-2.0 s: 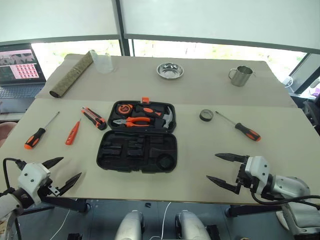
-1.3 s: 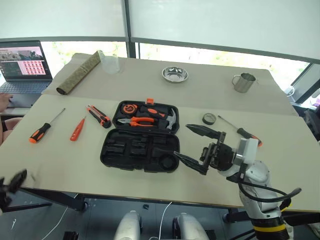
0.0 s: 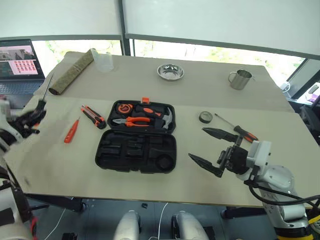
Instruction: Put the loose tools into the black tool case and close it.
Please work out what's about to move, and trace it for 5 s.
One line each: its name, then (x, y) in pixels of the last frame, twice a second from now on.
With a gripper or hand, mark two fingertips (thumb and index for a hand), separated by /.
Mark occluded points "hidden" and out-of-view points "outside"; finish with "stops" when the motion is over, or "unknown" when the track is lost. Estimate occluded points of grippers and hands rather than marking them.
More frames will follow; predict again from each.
black and orange screwdriver: (42, 101) (133, 142) (131, 136) (132, 137) (133, 137) (135, 138) (131, 139) (133, 138) (129, 139) (128, 139) (123, 140)
black and orange screwdriver: (240, 130) (239, 130) (241, 130) (241, 131) (242, 131) (242, 133) (238, 130) (240, 130) (235, 127) (228, 127) (181, 129)
orange voltage tester pen: (72, 131) (71, 131) (73, 131) (74, 131) (75, 130) (78, 131) hidden (75, 132) (69, 135) (68, 134) (62, 136)
orange and black utility knife: (94, 118) (93, 118) (94, 118) (95, 118) (97, 118) (99, 119) (93, 120) (95, 119) (90, 121) (88, 120) (83, 122)
black tool case: (138, 137) (137, 137) (138, 137) (139, 137) (140, 137) (141, 138) (137, 138) (138, 138) (134, 138) (134, 138) (130, 139)
left gripper: (40, 109)/(46, 112) (122, 137)/(122, 143) (125, 134)/(126, 139) (129, 133)/(130, 138) (133, 133)/(134, 136) (136, 134)/(137, 137) (100, 124)/(110, 135) (88, 145)/(103, 162) (111, 136)/(123, 155) (110, 132)/(121, 151) (105, 143)/(117, 162)
right gripper: (202, 128)/(188, 154) (208, 140)/(201, 167) (206, 148)/(199, 174) (204, 147)/(197, 172) (202, 146)/(194, 171) (199, 145)/(190, 170) (218, 141)/(205, 163) (259, 149)/(240, 163) (263, 124)/(246, 134) (236, 126)/(227, 134) (193, 127)/(190, 135)
human hand: (3, 99)/(6, 97) outside (1, 94)/(3, 91) outside outside outside outside outside outside outside outside

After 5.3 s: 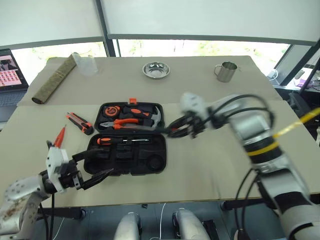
black and orange screwdriver: (153, 130) (140, 143) (142, 144) (144, 145) (142, 146) (140, 146) (141, 146) (141, 146) (142, 146) stops
orange voltage tester pen: (59, 137) (64, 136) (65, 136) (65, 136) (63, 137) (61, 137) (62, 137) (62, 137) (63, 137) (66, 135) (68, 131)
orange and black utility knife: (80, 124) (86, 121) (86, 121) (87, 121) (84, 121) (83, 122) (83, 122) (84, 122) (85, 121) (88, 120) (88, 120)
left gripper: (102, 149)/(114, 169) (100, 153)/(109, 172) (95, 154)/(107, 172) (91, 154)/(106, 173) (90, 152)/(105, 170) (89, 151)/(104, 169) (88, 152)/(103, 169) (87, 153)/(103, 170) (41, 169)/(63, 176) (23, 154)/(46, 151) (48, 131)/(66, 128)
right gripper: (167, 127)/(167, 136) (152, 138)/(154, 145) (151, 138)/(152, 144) (150, 139)/(150, 143) (141, 137)/(141, 143) (136, 141)/(138, 144) (131, 141)/(133, 143) (128, 142)/(130, 144) (156, 132)/(153, 146) (181, 121)/(174, 146) (185, 118)/(177, 145)

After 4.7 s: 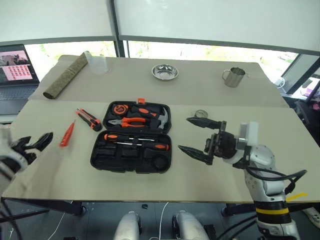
orange voltage tester pen: (67, 134) (71, 127) (78, 117) (117, 145) (117, 147) (117, 147) (118, 147) (118, 147) (118, 147) (116, 149) (121, 146)
left gripper: (31, 136)/(53, 133) (55, 127)/(70, 126) (73, 116)/(80, 120) (114, 142)/(113, 149) (113, 146)/(112, 151) (114, 146)/(113, 151) (120, 136)/(118, 156) (123, 143)/(122, 146) (124, 143)/(122, 146) (79, 138)/(90, 148) (29, 168)/(54, 166)
right gripper: (186, 119)/(178, 145) (185, 119)/(178, 147) (186, 122)/(180, 150) (185, 142)/(183, 169) (185, 144)/(182, 170) (184, 143)/(181, 170) (182, 149)/(180, 178) (180, 151)/(179, 179) (179, 151)/(178, 178) (193, 132)/(185, 157) (199, 127)/(189, 149)

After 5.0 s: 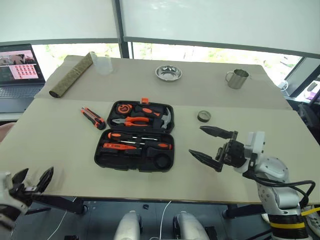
orange and black utility knife: (94, 119) (89, 119) (90, 119) (91, 117) (87, 107) (112, 141) (123, 160) (124, 159) (126, 162) (126, 163) (128, 163)
left gripper: (29, 168)/(54, 166) (86, 118)/(98, 116) (89, 119)/(101, 113) (89, 117)/(99, 112) (82, 110)/(94, 106) (108, 137)/(109, 147) (119, 154)/(117, 166) (122, 150)/(120, 165) (129, 144)/(129, 168) (126, 155)/(124, 162) (128, 159)/(126, 162)
right gripper: (199, 127)/(189, 149) (191, 119)/(181, 143) (189, 118)/(179, 143) (187, 114)/(176, 139) (187, 113)/(176, 139) (188, 118)/(179, 145) (188, 128)/(180, 154) (190, 131)/(182, 156) (192, 133)/(184, 157) (192, 132)/(184, 156) (192, 131)/(184, 154)

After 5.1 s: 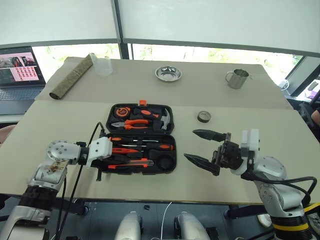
black and orange screwdriver: (149, 146) (149, 147) (147, 147) (146, 148) (146, 148) (146, 148) (147, 148) (149, 148) (149, 148) (149, 149) (152, 153)
orange and black utility knife: (129, 164) (129, 164) (127, 164) (126, 166) (126, 166) (125, 167) (127, 166) (129, 167) (129, 167) (127, 168) (129, 170)
black tape roll: (204, 116) (205, 117) (202, 116) (199, 116) (199, 116) (193, 120) (176, 147) (167, 163) (166, 164) (165, 165) (167, 171)
left gripper: (129, 159)/(127, 163) (132, 158)/(129, 162) (91, 143)/(102, 160) (103, 134)/(112, 152) (114, 135)/(123, 153) (121, 138)/(129, 158) (118, 151)/(123, 174) (113, 155)/(116, 181) (99, 140)/(105, 160) (88, 130)/(91, 131) (108, 134)/(111, 136)
right gripper: (192, 131)/(183, 154) (199, 129)/(189, 150) (250, 138)/(232, 149) (229, 119)/(217, 130) (209, 115)/(203, 123) (193, 116)/(191, 124) (177, 144)/(176, 153) (169, 161)/(169, 172) (171, 155)/(175, 167) (180, 131)/(179, 133) (177, 143)/(177, 146)

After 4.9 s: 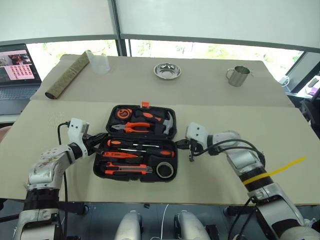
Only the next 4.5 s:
black and orange screwdriver: (130, 144) (140, 149) (139, 149) (138, 149) (137, 149) (137, 150) (137, 150) hidden hidden hidden
black and orange screwdriver: (150, 152) (159, 157) (158, 157) (157, 157) (157, 157) (157, 155) (158, 153) hidden hidden hidden
orange voltage tester pen: (121, 155) (130, 160) (130, 160) (128, 161) (127, 161) (127, 159) (127, 157) hidden hidden hidden
orange and black utility knife: (126, 169) (138, 175) (137, 175) (135, 175) (134, 175) (134, 170) (133, 164) hidden hidden hidden
black tape roll: (165, 170) (177, 175) (175, 175) (175, 175) (174, 175) (176, 168) (178, 160) hidden hidden hidden
black tool case: (138, 144) (148, 149) (147, 149) (146, 149) (145, 149) (145, 149) (145, 150) (147, 172) stops
left gripper: (106, 133)/(109, 134) (114, 139)/(118, 140) (109, 123)/(110, 125) (115, 126)/(116, 129) (119, 128)/(119, 132) (113, 134)/(114, 137) (106, 140)/(107, 143) (92, 148)/(102, 160) (105, 143)/(106, 145) (114, 151)/(114, 154)
right gripper: (174, 143)/(175, 145) (186, 145)/(186, 146) (183, 137)/(183, 140) (179, 133)/(179, 136) (176, 130)/(177, 133) (179, 133)/(179, 137) (184, 138)/(182, 143) (204, 143)/(199, 164) (207, 170)/(207, 173) (180, 195)/(180, 197)

